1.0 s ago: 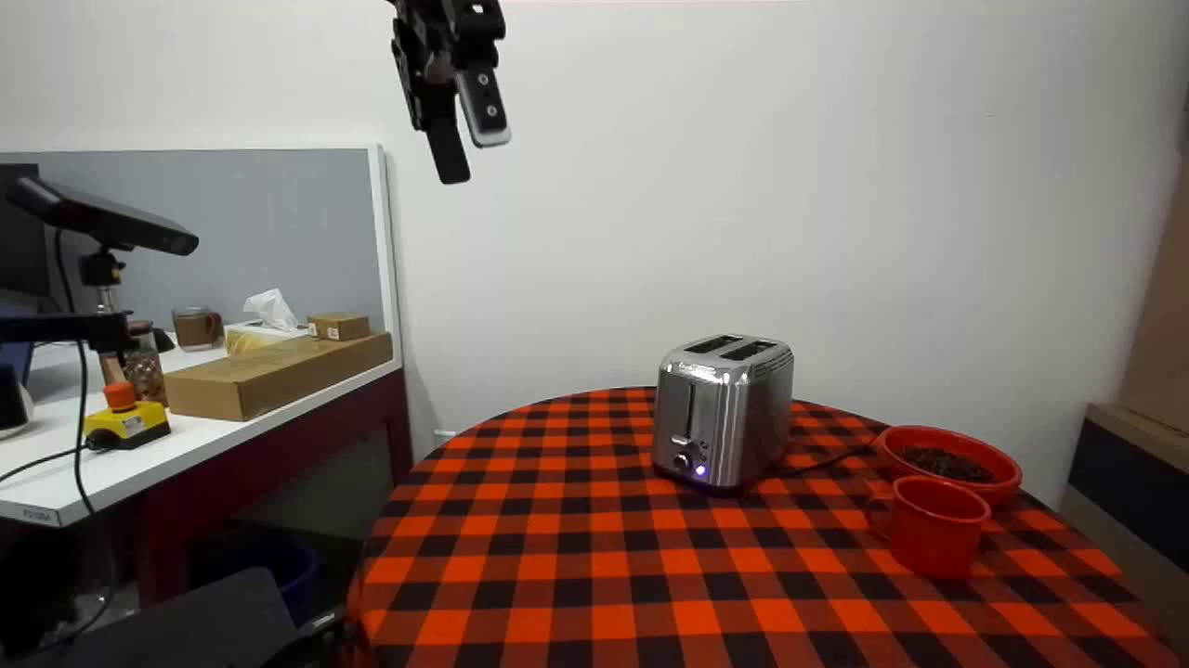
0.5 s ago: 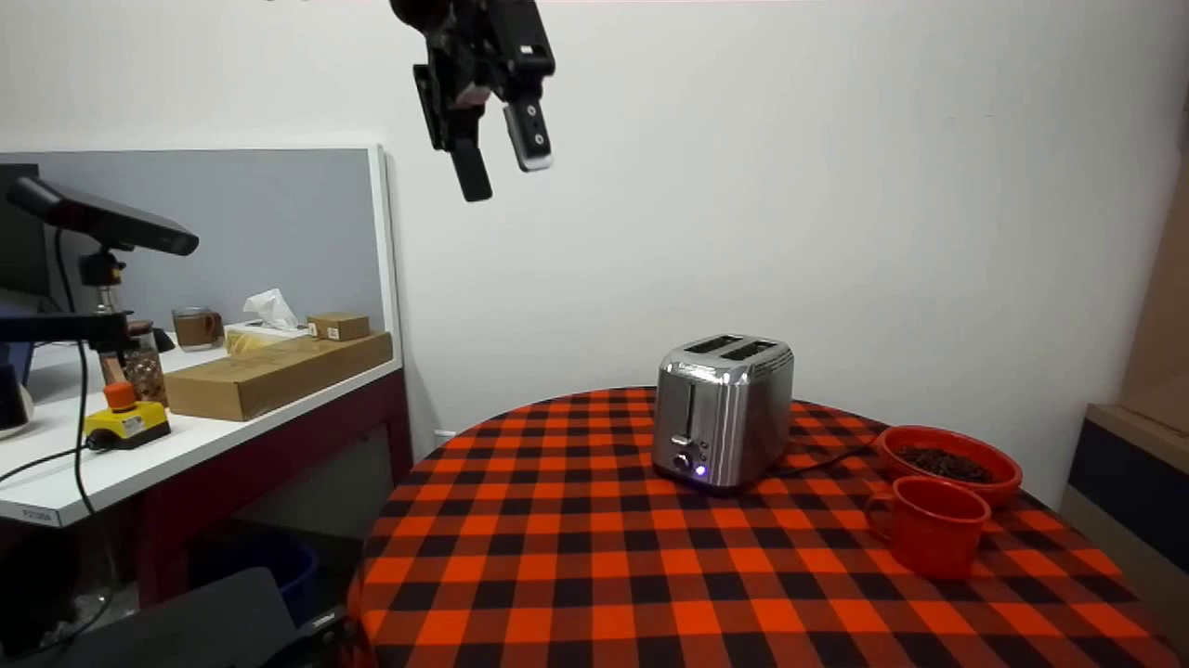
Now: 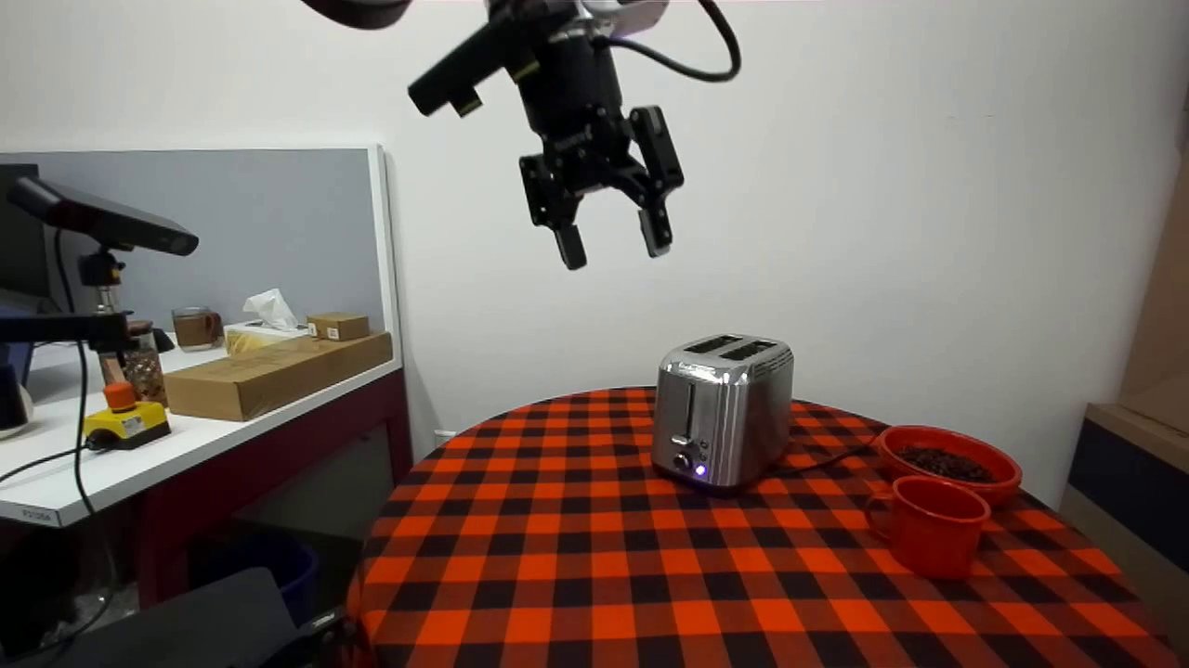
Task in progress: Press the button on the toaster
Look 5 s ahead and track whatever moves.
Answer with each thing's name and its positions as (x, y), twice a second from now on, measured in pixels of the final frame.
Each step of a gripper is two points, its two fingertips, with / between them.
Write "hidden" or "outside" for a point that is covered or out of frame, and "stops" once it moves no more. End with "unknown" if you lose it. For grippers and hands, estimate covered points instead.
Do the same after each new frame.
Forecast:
gripper: (659, 255)/(584, 268) (733, 347)/(655, 350) (773, 399)/(698, 402) (776, 427)/(705, 438) (763, 456)/(695, 463) (764, 468)/(698, 472) (764, 467)/(699, 472) (754, 470)/(692, 474) (758, 472)/(696, 475) (759, 475)/(698, 475) (702, 498)/(640, 491)

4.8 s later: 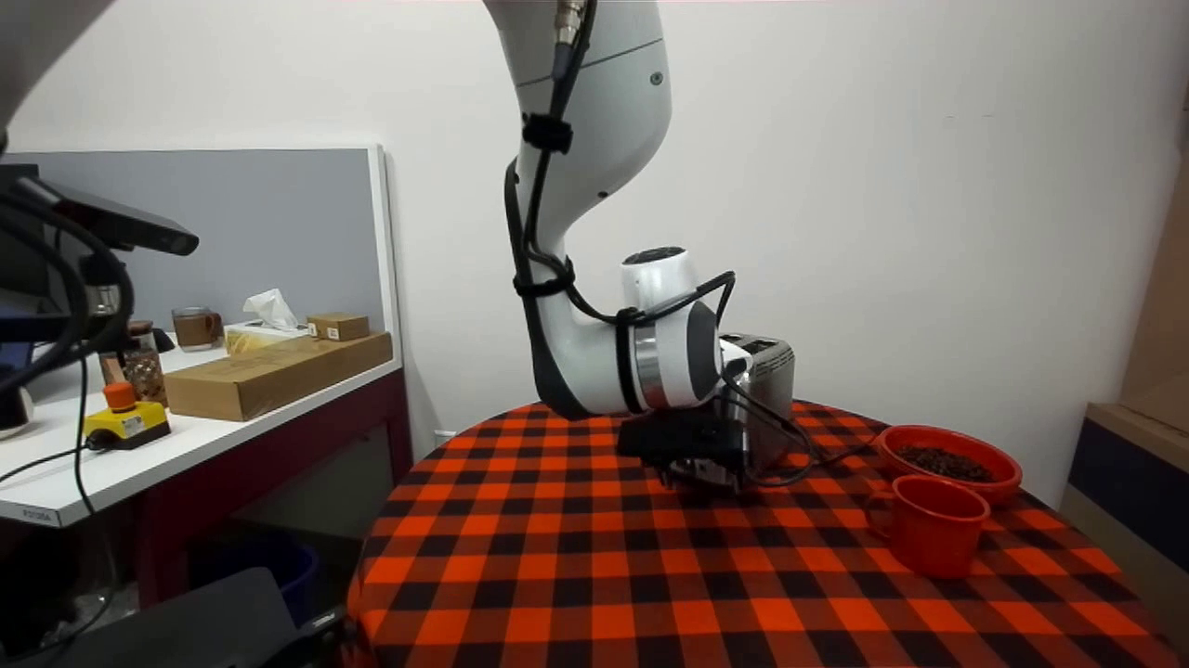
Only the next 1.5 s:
gripper: (731, 488)/(670, 485) (685, 496)/(620, 479) (660, 426)/(591, 395) (631, 350)/(555, 324)

